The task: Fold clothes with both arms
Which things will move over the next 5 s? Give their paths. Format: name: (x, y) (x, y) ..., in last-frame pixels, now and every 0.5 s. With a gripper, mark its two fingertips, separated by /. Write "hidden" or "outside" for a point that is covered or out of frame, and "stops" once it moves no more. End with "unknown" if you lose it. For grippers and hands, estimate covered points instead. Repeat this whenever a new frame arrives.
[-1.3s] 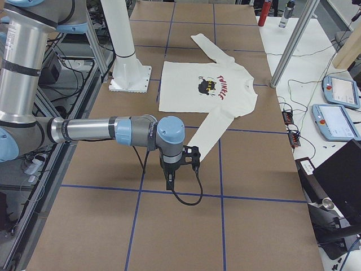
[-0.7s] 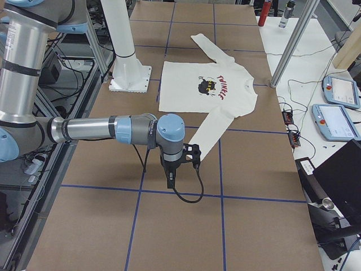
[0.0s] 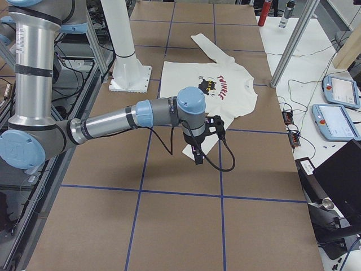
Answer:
robot's right gripper: (194, 143)/(198, 162) (199, 136)/(204, 155) (201, 136)/(203, 154) (201, 146)/(201, 159) (203, 152)/(204, 163) (200, 156)/(201, 164) (199, 158)/(199, 165) (200, 156)/(200, 156) (203, 134)/(203, 134) (216, 96)/(216, 96) (225, 60)/(225, 60)

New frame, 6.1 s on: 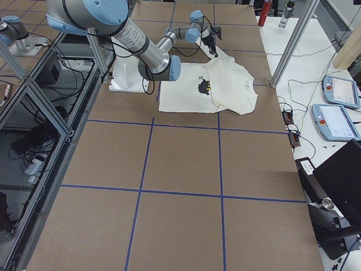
robot's left gripper: outside outside outside outside/(198, 0) (201, 8)/(195, 12) (197, 19)/(191, 24) (195, 26)/(190, 32) (195, 32)/(190, 37) (195, 34)/(191, 38) (194, 36)/(192, 38) (195, 36)/(195, 36)
robot's right gripper: (217, 57)/(217, 57) (218, 51)/(218, 54) (226, 45)/(224, 53) (235, 53)/(236, 61) (241, 79)/(246, 90) (233, 102)/(241, 115) (227, 106)/(235, 120) (225, 107)/(233, 121) (225, 107)/(233, 121) stops

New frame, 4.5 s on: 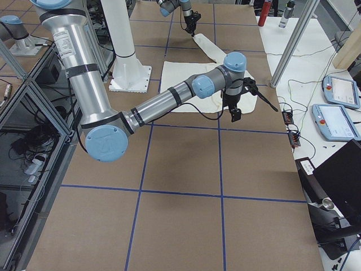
robot's left gripper: (194, 36)/(192, 38) (196, 35)/(196, 35) (213, 31)/(213, 31) (225, 33)/(225, 34) (229, 56)/(229, 57) (219, 78)/(219, 78) (219, 82)/(218, 82) (218, 79)/(215, 84) (221, 58)/(216, 64) (223, 34)/(216, 40) (223, 21)/(215, 27)
robot's right gripper: (225, 107)/(233, 121) (225, 110)/(232, 124) (224, 111)/(232, 125) (225, 111)/(233, 125) (225, 111)/(233, 126) (226, 112)/(233, 126) (225, 112)/(233, 126) (226, 111)/(233, 125) (226, 99)/(232, 112) (225, 82)/(227, 93) (223, 76)/(222, 83)

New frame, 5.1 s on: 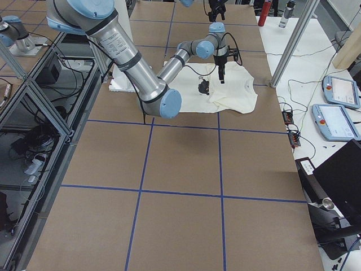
robot's left gripper: (223, 20)/(215, 26) (222, 20)/(215, 26) (222, 20)/(215, 26) (222, 20)/(215, 26) (222, 20)/(215, 26) (222, 20)/(215, 26) (222, 20)/(215, 26) (223, 19)/(215, 25) (219, 28)/(216, 34) (220, 49)/(221, 54) (217, 60)/(218, 65)
robot's right gripper: (223, 76)/(222, 83) (221, 84)/(219, 87) (219, 89)/(218, 92) (218, 90)/(217, 92) (218, 92)/(218, 92) (223, 92)/(223, 92) (228, 95)/(228, 95) (227, 89)/(228, 92) (229, 75)/(232, 84) (234, 76)/(239, 87) (235, 78)/(239, 89)

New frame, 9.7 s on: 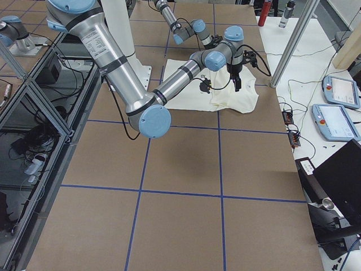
robot's left gripper: (219, 62)/(218, 63) (220, 57)/(219, 61) (214, 49)/(213, 54) (198, 46)/(198, 49) (183, 55)/(184, 56) (174, 58)/(175, 60) (171, 60)/(172, 62) stops
robot's right gripper: (233, 80)/(237, 91) (231, 80)/(235, 92) (212, 75)/(211, 87) (188, 81)/(184, 94) (175, 88)/(169, 100) (174, 88)/(168, 100) (174, 88)/(167, 100) (173, 88)/(167, 100) (173, 88)/(167, 100) (171, 88)/(165, 100) (167, 94)/(161, 104)

